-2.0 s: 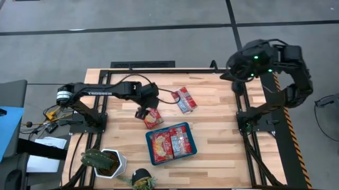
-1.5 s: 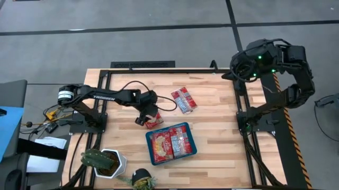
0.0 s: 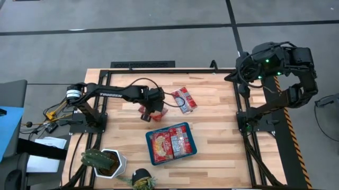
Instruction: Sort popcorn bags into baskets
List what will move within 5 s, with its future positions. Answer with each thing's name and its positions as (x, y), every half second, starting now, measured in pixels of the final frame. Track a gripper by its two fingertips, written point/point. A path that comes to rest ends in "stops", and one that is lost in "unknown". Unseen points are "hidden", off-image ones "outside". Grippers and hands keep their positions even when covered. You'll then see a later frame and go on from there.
red popcorn bag with yellow picture: (153, 111) (153, 111) (153, 111) (153, 111) (155, 111) (155, 114) (160, 131) (161, 142) (161, 144) stops
robot's left gripper: (157, 108)/(157, 108) (159, 102)/(158, 104) (158, 102)/(155, 109) (156, 105)/(154, 111) (154, 107)/(154, 107) (160, 102)/(160, 102) (164, 127)/(164, 127) (165, 138)/(165, 138) (167, 142)/(167, 142) (169, 142)/(166, 144) (170, 119)/(167, 125)
robot's right gripper: (224, 80)/(225, 79) (227, 82)/(227, 81) (227, 81)/(227, 79) (227, 80)/(227, 78) (227, 80)/(227, 78) (228, 79)/(228, 78) (228, 80)/(228, 78) (228, 80)/(228, 78) (228, 80)/(228, 78) (230, 80)/(230, 78) (207, 78)/(207, 77)

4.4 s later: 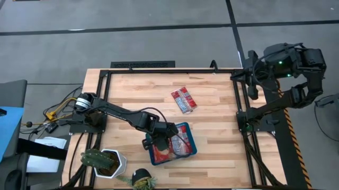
red and white popcorn bag: (184, 100) (184, 100) (184, 100) (181, 102) (177, 105) (173, 108) (173, 108) (174, 108) (176, 108) (182, 103) (182, 108)
robot's left gripper: (168, 142)/(166, 143) (171, 125)/(168, 130) (166, 96)/(166, 102) (167, 91)/(168, 96) (163, 91)/(165, 96) (162, 88)/(168, 92) (164, 97)/(171, 102) (163, 106)/(169, 109) (170, 109)/(170, 110) (179, 100)/(179, 100) (179, 106)/(179, 106)
robot's right gripper: (230, 80)/(230, 78) (216, 76)/(217, 75) (196, 81)/(196, 81) (192, 95)/(192, 95) (179, 107)/(179, 107) (198, 95)/(198, 95) (208, 84)/(208, 83) (209, 85)/(209, 84) (210, 84)/(210, 83) (215, 81)/(215, 80) (219, 79)/(219, 78)

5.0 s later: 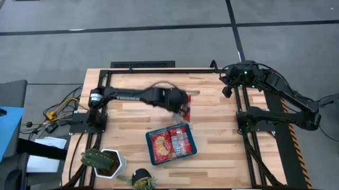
red and white popcorn bag: (182, 108) (182, 126) (182, 133) (182, 140) stops
robot's left gripper: (179, 106)/(179, 106) (179, 125)/(180, 125) (179, 139)/(180, 140) (177, 139)/(182, 140) (176, 124)/(184, 132) (151, 97)/(155, 110) (114, 90)/(114, 100) (110, 102)/(106, 111) (109, 111)/(103, 120) (100, 102)/(94, 112) (113, 111)/(108, 121)
robot's right gripper: (219, 79)/(219, 78) (219, 81)/(220, 80) (221, 84)/(222, 83) (220, 87)/(221, 87) (221, 85)/(221, 85) (225, 82)/(226, 81) (219, 80)/(219, 79) (221, 79)/(221, 78) (209, 98)/(209, 98) (221, 91)/(220, 89) (219, 94)/(219, 93)

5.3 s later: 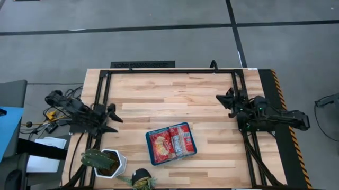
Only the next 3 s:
robot's left gripper: (123, 122)/(117, 131) (128, 130)/(122, 139) stops
robot's right gripper: (216, 96)/(216, 96) (214, 98)/(214, 97) (212, 101)/(212, 100) stops

